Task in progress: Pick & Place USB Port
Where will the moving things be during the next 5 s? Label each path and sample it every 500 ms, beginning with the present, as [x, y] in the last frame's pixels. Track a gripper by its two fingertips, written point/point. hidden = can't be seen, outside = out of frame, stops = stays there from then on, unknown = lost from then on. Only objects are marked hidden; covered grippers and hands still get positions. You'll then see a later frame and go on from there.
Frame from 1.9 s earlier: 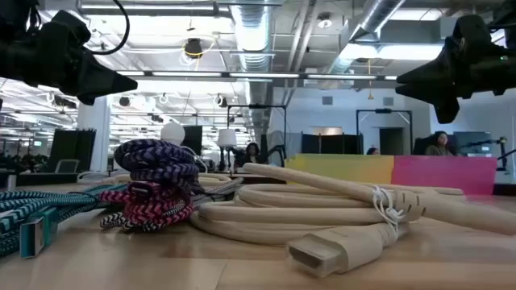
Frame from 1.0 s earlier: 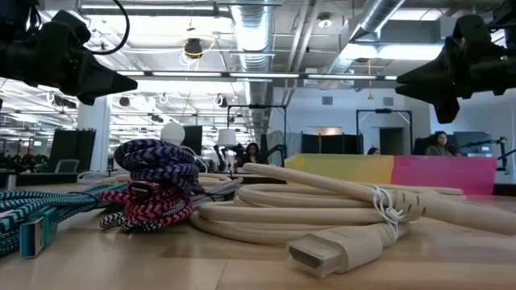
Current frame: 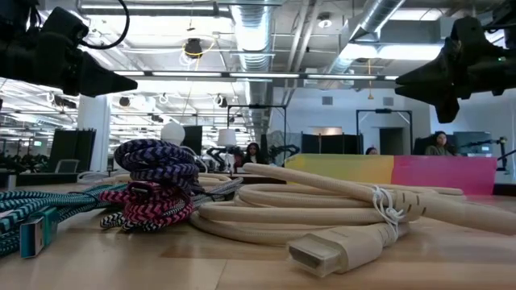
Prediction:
robot's left gripper: [137, 87]/[137, 87] [137, 86]/[137, 86] [138, 84]/[138, 84] [138, 81]/[138, 81] [140, 66]/[140, 65] [140, 66]/[140, 66] [140, 65]/[140, 65] [140, 64]/[140, 64] [140, 54]/[140, 54] [153, 42]/[153, 42] [179, 35]/[179, 35]
robot's right gripper: [396, 85]/[396, 93] [396, 85]/[396, 93] [396, 85]/[396, 93] [396, 84]/[396, 93] [396, 83]/[396, 93] [396, 83]/[396, 93] [396, 83]/[396, 93] [396, 83]/[396, 93] [399, 54]/[398, 65] [405, 69]/[406, 79] [418, 69]/[417, 78]

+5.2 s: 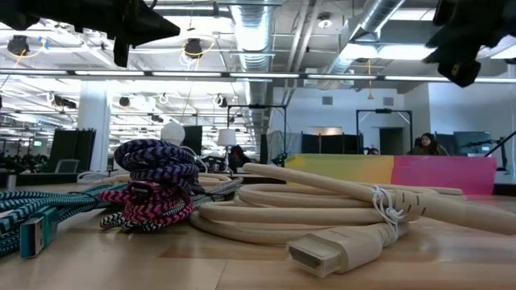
coiled beige HDMI cable: hidden hidden hidden hidden hidden hidden hidden hidden hidden [483, 74] [462, 79]
robot's right gripper: [427, 49]/[424, 61] [508, 44]/[501, 60] outside/[513, 76] outside outside outside outside outside outside [490, 80]/[490, 80] [465, 88]/[465, 88]

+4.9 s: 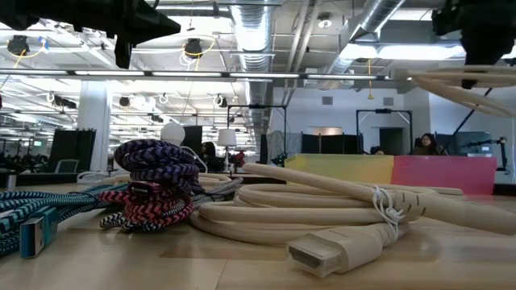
coiled beige HDMI cable: [468, 87] [440, 48] [413, 10] [398, 44] [393, 76] [394, 96] [395, 116] [406, 140] [413, 150] hidden hidden
robot's left gripper: [181, 29]/[181, 29] [181, 29]/[181, 29] [181, 29]/[181, 29] [181, 29]/[181, 29] [181, 29]/[181, 29] [178, 44]/[178, 43] stops
robot's right gripper: [466, 86]/[466, 86] [426, 53]/[426, 53] [412, 18]/[412, 19] [405, 51]/[405, 51] [407, 80]/[407, 80] [415, 114]/[415, 114] [409, 114]/[409, 114] [427, 136]/[427, 136] [429, 143]/[431, 142] [403, 122]/[408, 123] [378, 69]/[378, 78]

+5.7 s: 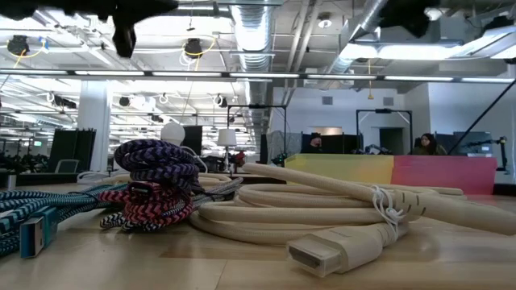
purple braided USB cable: [159, 167] [159, 167] [159, 167] [159, 167] [159, 167] [159, 167] [159, 167] [160, 165] [145, 203] [181, 104] [247, 42]
pink braided USB cable: [148, 205] [148, 205] [148, 205] [148, 205] [148, 205] [148, 205] [148, 205] [150, 204] [85, 224] [79, 225] [79, 225]
black-and-white braided cable: [173, 205] [173, 205] [173, 205] [173, 205] [173, 205] [173, 205] [173, 205] [173, 205] [198, 214] stops
coiled beige HDMI cable: [340, 215] [340, 215] [340, 215] [340, 215] [340, 215] [340, 215] [340, 215] [340, 215] [382, 223] stops
robot's left gripper: [179, 3]/[179, 3] outside [189, 36]/[189, 35] [176, 76]/[181, 67] [167, 145]/[186, 122] [181, 162]/[199, 144] [159, 173]/[178, 156] [169, 190]/[188, 175] [197, 195]/[207, 186] [241, 77]/[242, 75] [242, 18]/[242, 16]
robot's right gripper: [381, 19]/[381, 27] [416, 12]/[418, 20] [423, 33]/[425, 40] [417, 54]/[420, 59] [408, 43]/[411, 49] stops

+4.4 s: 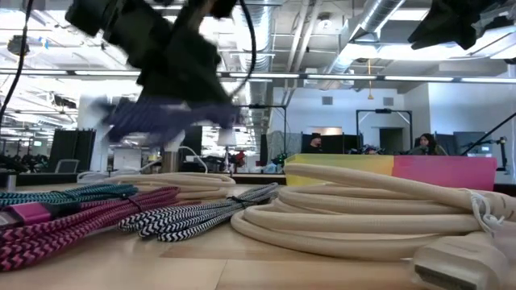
purple braided USB cable: [165, 119] [246, 41] [252, 44] [258, 36] [259, 33] [260, 29] [261, 24] [268, 23] hidden hidden hidden
robot's left gripper: [230, 107]/[232, 105] [244, 22]/[245, 21] [245, 12]/[245, 11] [246, 9]/[246, 8] [247, 6]/[247, 5] [247, 4]/[247, 3] [247, 3]/[247, 2] [245, 6]/outside outside outside outside
robot's right gripper: [408, 45]/[411, 50] [408, 44]/[411, 50] [381, 14]/[380, 24] [326, 12]/[325, 27] [282, 29]/[284, 51] [262, 26]/[262, 49] [257, 34]/[257, 36] [268, 38]/[268, 38] [318, 102]/[318, 102] [331, 158]/[332, 158] [332, 170]/[335, 171]

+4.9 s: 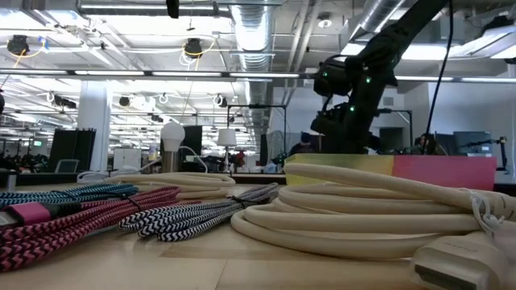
coiled beige HDMI cable: [399, 197] [399, 197] [399, 197] [399, 197] [399, 197] [399, 197] [399, 197] [399, 197] [399, 197] [399, 197] [400, 178]
robot's right gripper: [335, 174]/[335, 174] [317, 133]/[324, 138] [324, 33]/[324, 41] [330, 6]/[329, 17] [382, 17]/[373, 39] [444, 69]/[426, 84] [467, 133]/[436, 139] [454, 166]/[426, 167] [469, 164]/[433, 166] [475, 198]/[438, 195] [452, 192]/[448, 192]

